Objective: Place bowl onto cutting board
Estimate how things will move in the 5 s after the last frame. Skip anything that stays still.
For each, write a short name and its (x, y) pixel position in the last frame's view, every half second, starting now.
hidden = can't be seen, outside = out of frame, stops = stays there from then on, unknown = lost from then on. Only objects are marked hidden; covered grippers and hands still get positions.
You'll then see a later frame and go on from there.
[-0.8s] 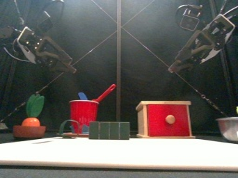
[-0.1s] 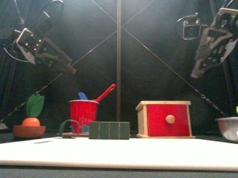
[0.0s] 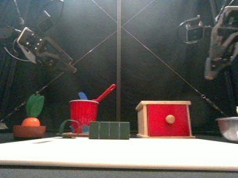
stainless steel bowl: (237, 130) (237, 130) (237, 130) (237, 130) (237, 130) (233, 126) (218, 105) (196, 95) (173, 101) (145, 107) (129, 116)
robot's left gripper: (62, 61) (62, 60) (62, 61) (61, 61) (61, 62) (61, 62) (61, 62) (61, 63) (61, 64) (61, 65) (59, 66)
robot's right gripper: (216, 59) outside outside outside outside outside (236, 90) (215, 85) (194, 91) (166, 95) (154, 100)

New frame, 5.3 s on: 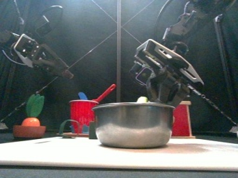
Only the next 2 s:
robot's left gripper: (59, 67) (59, 67) (59, 66) (63, 62) (66, 59)
robot's right gripper: (161, 105) (167, 108) (173, 74) (178, 57) (169, 55)

